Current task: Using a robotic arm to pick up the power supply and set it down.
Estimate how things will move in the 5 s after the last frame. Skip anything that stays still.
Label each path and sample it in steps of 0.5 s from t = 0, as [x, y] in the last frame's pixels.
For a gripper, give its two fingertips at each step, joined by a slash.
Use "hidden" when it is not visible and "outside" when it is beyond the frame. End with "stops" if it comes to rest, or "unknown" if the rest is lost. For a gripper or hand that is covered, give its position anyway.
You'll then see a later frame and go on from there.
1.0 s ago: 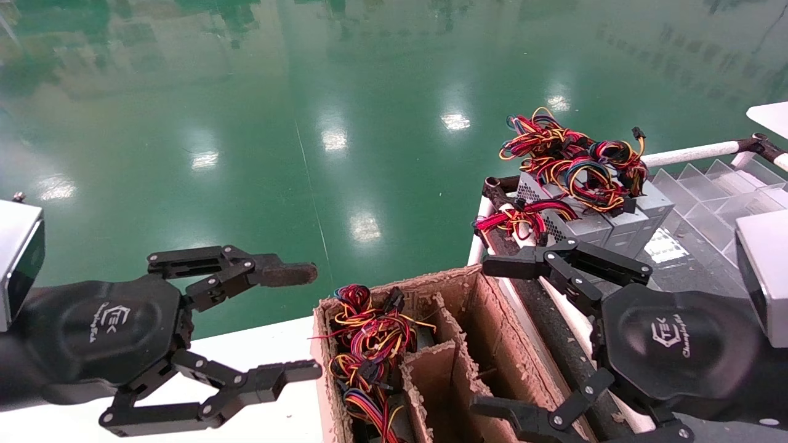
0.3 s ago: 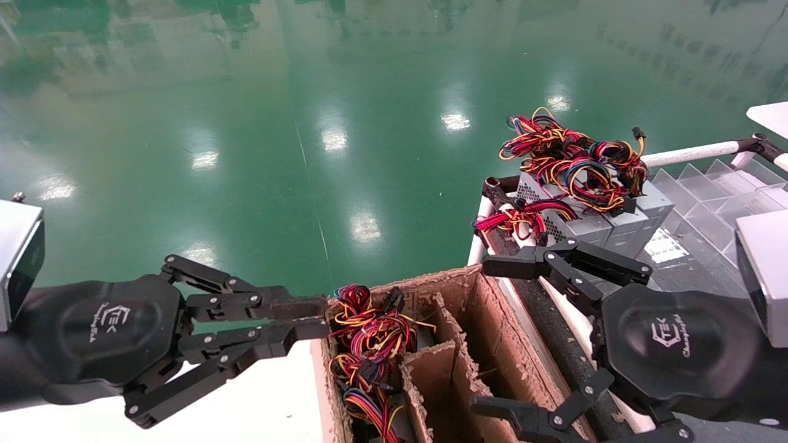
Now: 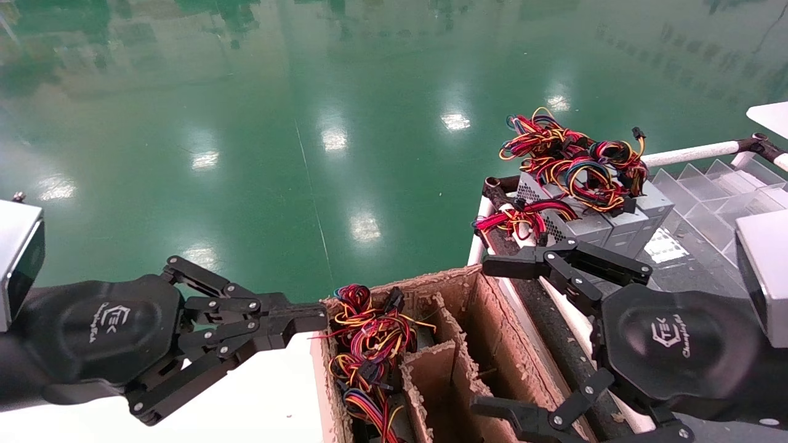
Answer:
grey power supply with colored cables: [380, 431] [380, 431] [380, 431] [380, 431] [380, 431] [380, 431] [383, 432] [399, 414] [461, 343] [623, 260] [719, 307]
robot's left gripper: [329, 325]/[328, 311] [329, 323]/[328, 313] [327, 341]/[325, 297] [318, 373]/[314, 273] [307, 393]/[303, 261] stops
robot's right gripper: [499, 407]/[501, 298] [491, 396]/[498, 309] outside/[437, 380] outside/[404, 412] outside/[388, 414] outside/[381, 423] [375, 439]/[376, 430] [391, 386]/[392, 381] [495, 258]/[496, 253] [679, 172]/[680, 168] [756, 205]/[759, 201]

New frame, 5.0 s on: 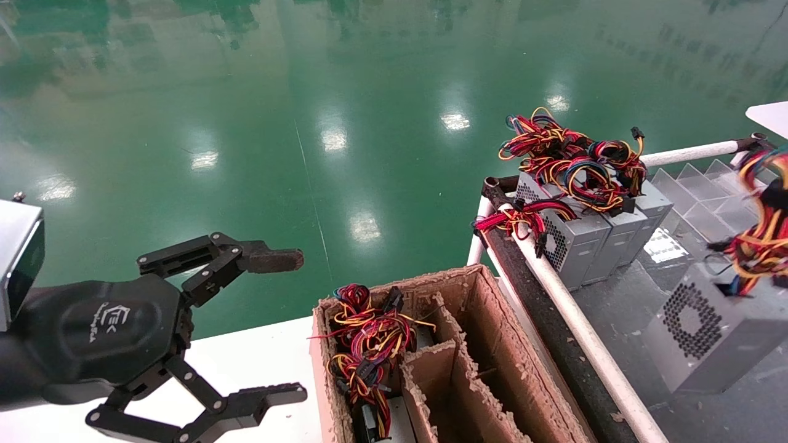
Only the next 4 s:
grey power supply with colored cables: [724, 313] [627, 278] [607, 266] [601, 263] stops
robot's right gripper: [753, 207]/[755, 204] [668, 202]/[670, 199] [633, 185]/[636, 183] [641, 175]/[648, 168] [640, 164]/[659, 144] [606, 197]/[630, 155] [566, 249]/[586, 187] [524, 332]/[533, 246] [496, 422]/[496, 308]

